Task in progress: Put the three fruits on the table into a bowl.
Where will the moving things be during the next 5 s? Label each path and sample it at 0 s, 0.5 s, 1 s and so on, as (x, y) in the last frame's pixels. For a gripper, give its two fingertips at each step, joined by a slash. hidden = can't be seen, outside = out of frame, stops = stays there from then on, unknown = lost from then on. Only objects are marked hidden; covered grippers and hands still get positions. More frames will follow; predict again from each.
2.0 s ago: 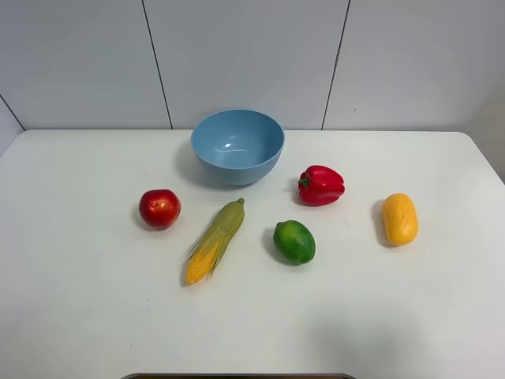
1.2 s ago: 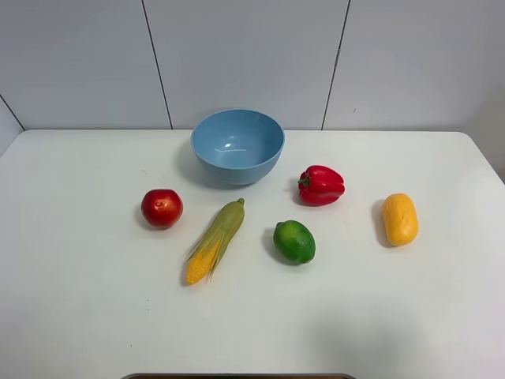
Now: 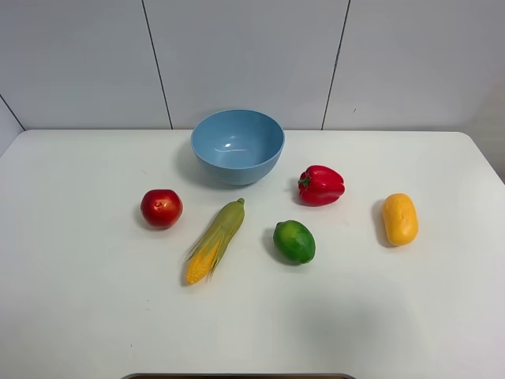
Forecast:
black robot gripper: outside outside (469, 125)/(503, 134) (435, 156)/(486, 164) (401, 186)/(466, 194) (383, 206)/(441, 213) (374, 219)/(429, 226) (370, 227)/(422, 233) (377, 228)/(418, 231) (382, 225)/(418, 227) (385, 219)/(422, 220)

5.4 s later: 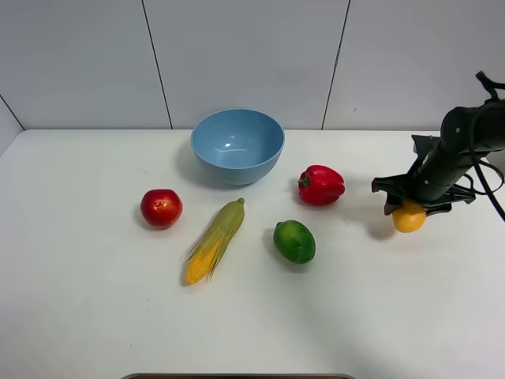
yellow mango: (407, 206) (440, 156) (432, 109) (358, 55) (304, 34) (280, 63) (256, 93) (239, 118) (235, 135) (235, 142) (235, 150)
black robot gripper: (387, 214)/(425, 216) (414, 166)/(461, 167) (413, 124)/(459, 124) (343, 67)/(385, 64) (291, 45)/(330, 40) (269, 75)/(302, 70) (246, 105)/(274, 99) (229, 131)/(254, 124) (224, 147)/(250, 140) (222, 151)/(254, 141) (220, 154)/(258, 142)

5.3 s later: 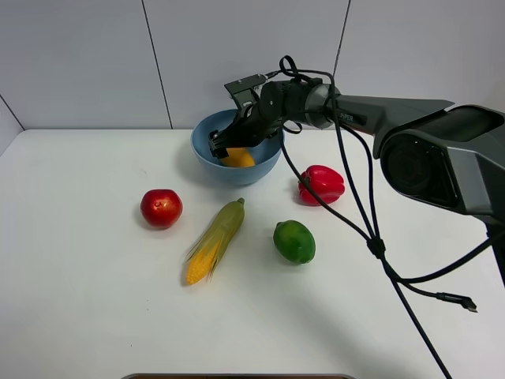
black robot gripper: (219, 156)/(261, 142) (218, 140)/(262, 125) (230, 98)/(280, 81) (248, 62)/(310, 46) (257, 91)/(320, 74) (263, 135)/(325, 117) (266, 180)/(326, 161) (269, 222)/(325, 201) (270, 241)/(324, 221) (268, 251)/(320, 231) (264, 255)/(314, 234)

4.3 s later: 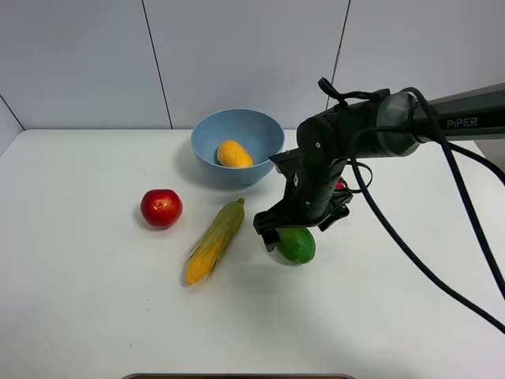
green lime: (294, 242) (294, 242) (294, 242) (294, 242) (295, 242) (295, 242) (295, 240) (296, 233) (294, 186) (291, 124) (284, 73)
black robot gripper: (270, 250)/(322, 231) (265, 254)/(315, 233) (263, 257)/(312, 236) (263, 258)/(312, 238) (267, 258)/(312, 239) (274, 256)/(310, 240) (274, 253)/(311, 238) (274, 246)/(313, 231) (272, 198)/(313, 185) (270, 135)/(313, 123) (264, 83)/(309, 74)

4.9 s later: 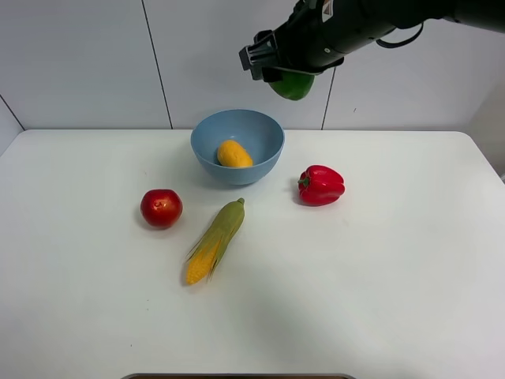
yellow mango: (235, 155) (235, 155) (235, 155) (235, 155) (235, 156) (235, 155) (236, 155) (229, 154) (222, 153) stops
green lime: (288, 71) (263, 86) (238, 101) (241, 134) (243, 142) (244, 142) (250, 144) (249, 150) (248, 155) stops
black robot gripper: (267, 81)/(313, 72) (243, 95)/(284, 86) (219, 108)/(254, 100) (223, 141)/(256, 132) (225, 149)/(257, 141) (223, 149)/(258, 140) (215, 150)/(263, 137) (219, 112)/(271, 98) (222, 73)/(280, 58) outside outside

